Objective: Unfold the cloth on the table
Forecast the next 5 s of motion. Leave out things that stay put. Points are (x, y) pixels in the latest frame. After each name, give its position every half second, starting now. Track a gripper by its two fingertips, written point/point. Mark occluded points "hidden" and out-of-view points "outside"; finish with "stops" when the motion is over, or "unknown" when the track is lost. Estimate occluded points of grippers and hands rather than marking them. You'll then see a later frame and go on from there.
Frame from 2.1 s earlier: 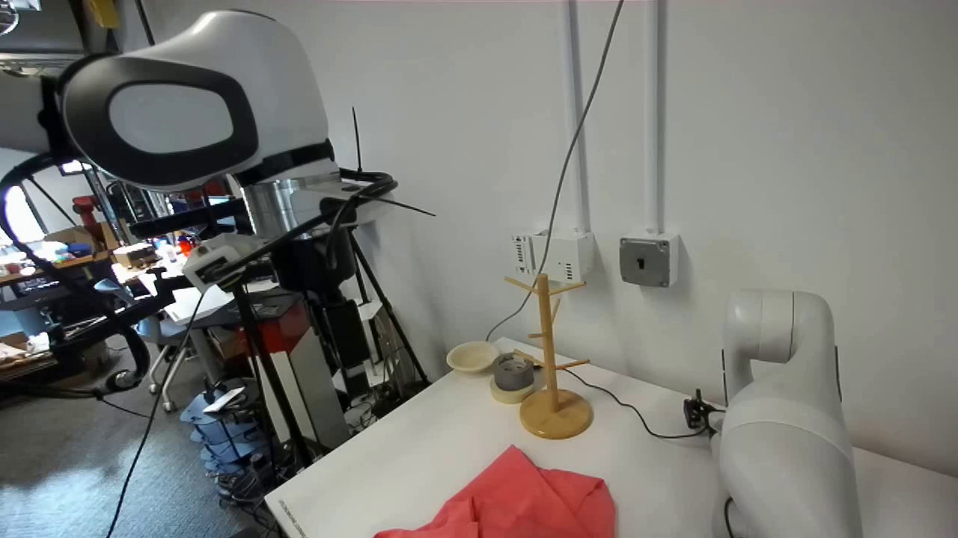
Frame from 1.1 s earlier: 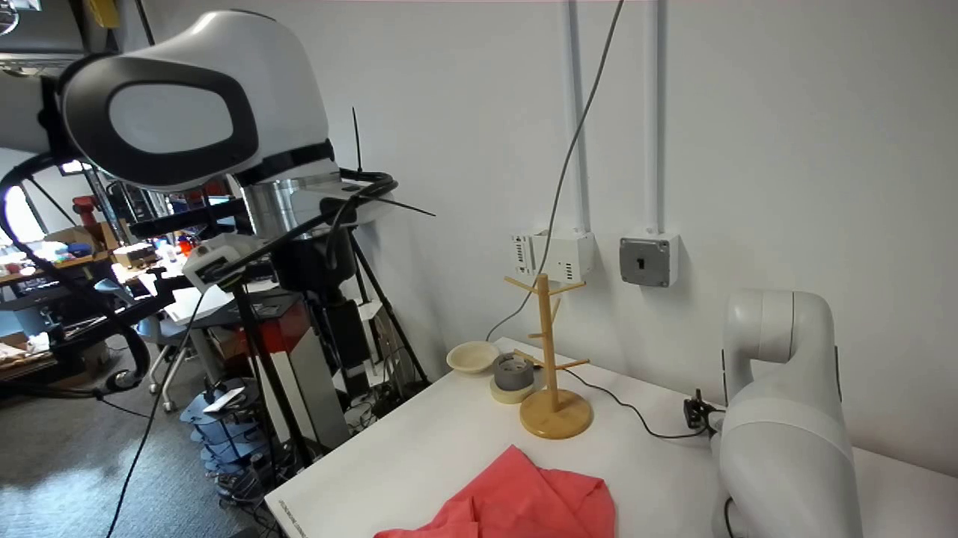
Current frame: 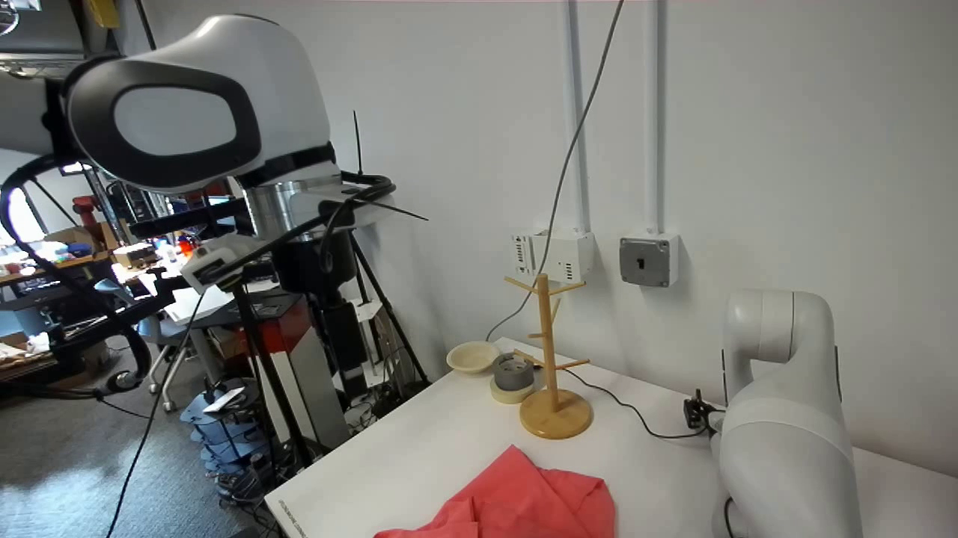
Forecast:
gripper: (359, 393)/(340, 364) (359, 394)/(340, 364) (370, 421)/(355, 386) (377, 474)/(366, 431) (375, 480)/(364, 437) (402, 509)/(392, 463) (419, 512)/(416, 461) (418, 521)/(415, 469) (431, 531)/(434, 477) outside/(450, 487) outside/(472, 500)

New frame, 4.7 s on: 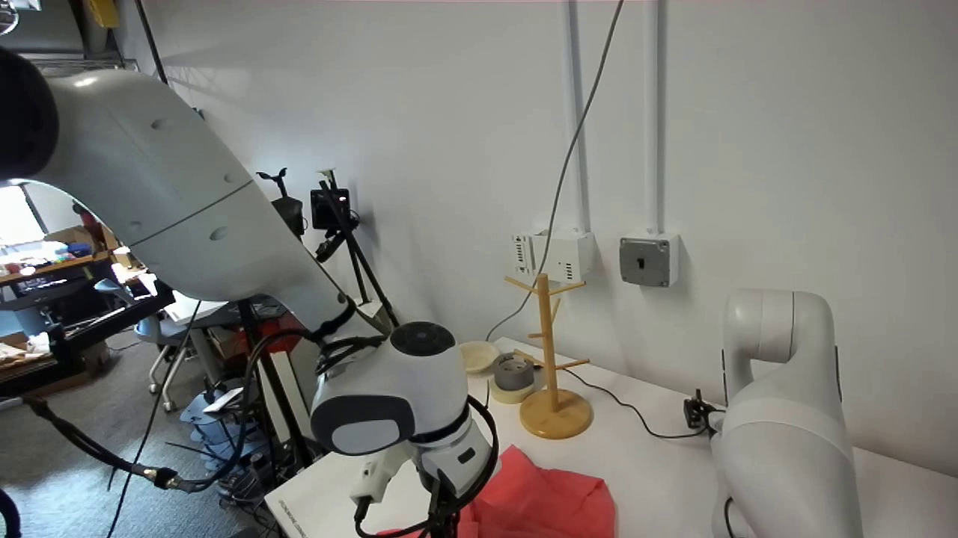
gripper: outside/(458, 494) outside/(483, 506) outside/(490, 523) outside/(497, 526) outside/(475, 517) outside/(453, 508) outside/(468, 498) outside/(468, 512) outside/(469, 531) (460, 532)/(461, 530) (393, 489)/(393, 487)

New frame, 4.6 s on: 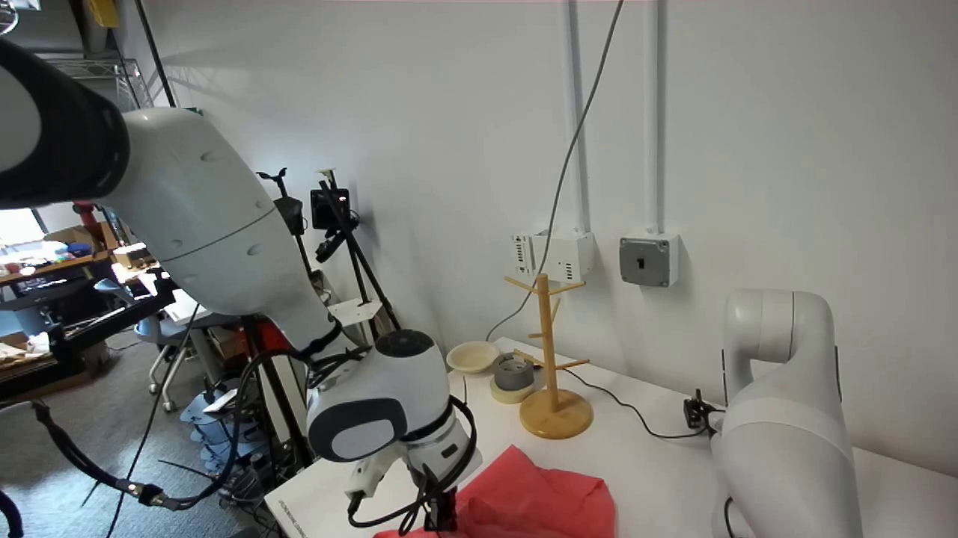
red T-shirt: (519, 508) (498, 507) (493, 508) (489, 509) stops
gripper: (451, 526)/(451, 524) (383, 480)/(383, 478) (332, 466)/(332, 464) (304, 489)/(302, 485) (295, 500)/(282, 476) (328, 500)/(308, 469) (396, 474)/(379, 443) (442, 472)/(433, 436) (473, 492)/(469, 452) (476, 498)/(473, 457) (494, 520)/(497, 477)

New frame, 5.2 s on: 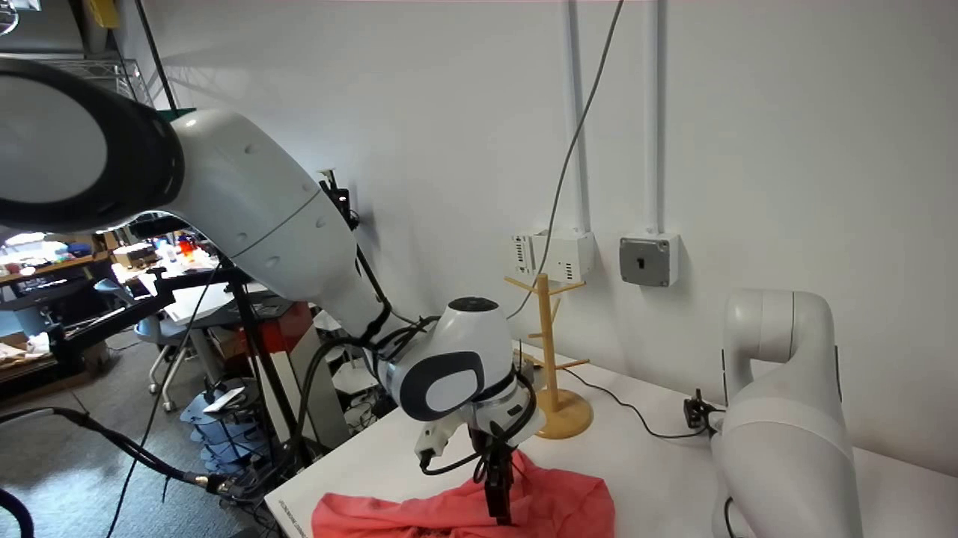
red T-shirt: (485, 510) (485, 510) (483, 507) (481, 504) (478, 502) (470, 497) (463, 496) (456, 496) (449, 496) stops
gripper: (505, 522)/(507, 484) (520, 522)/(521, 500) (525, 511)/(525, 509) (530, 478)/(530, 476) (487, 424)/(487, 423) (440, 410)/(440, 408) (411, 400)/(410, 399) (397, 393)/(395, 387) (403, 408)/(397, 387) (392, 446)/(387, 419) (357, 462)/(353, 435)

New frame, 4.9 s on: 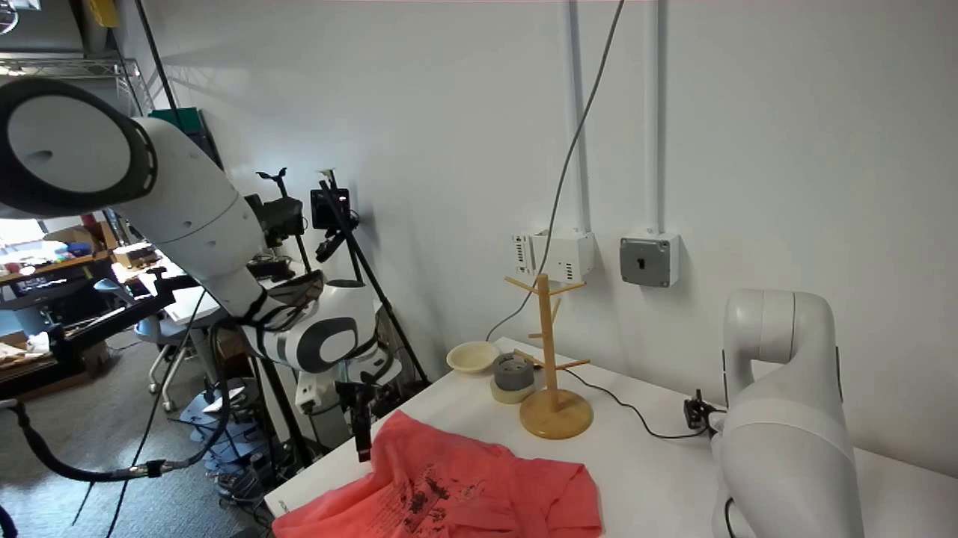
gripper: (366, 457)/(362, 430) (338, 482)/(335, 453) (330, 485)/(325, 455) (345, 493)/(336, 463) (340, 494)/(331, 463) (320, 493)/(311, 462) (316, 484)/(306, 455) (332, 465)/(318, 437) (382, 468)/(366, 441) (413, 488)/(398, 460) (429, 501)/(414, 474)

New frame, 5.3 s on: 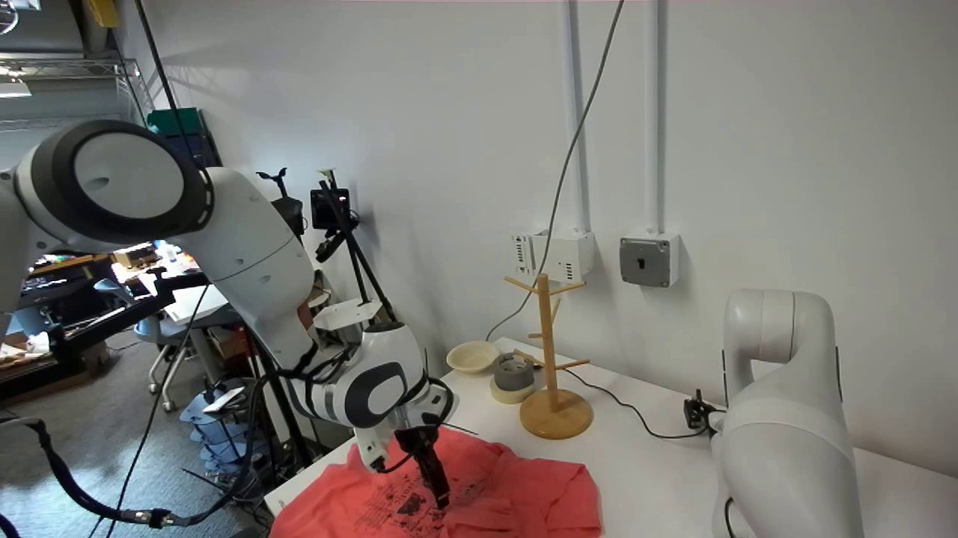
red T-shirt: (437, 492) (437, 492) (447, 492) (461, 493) (473, 493) stops
gripper: (442, 502)/(427, 476) (459, 505)/(444, 477) (474, 514)/(460, 483) (498, 516)/(486, 482) (505, 517)/(498, 481) (499, 516)/(496, 479) (502, 512)/(498, 476) (497, 509)/(489, 475) (481, 496)/(472, 464) (459, 509)/(449, 471) (425, 507)/(412, 464)

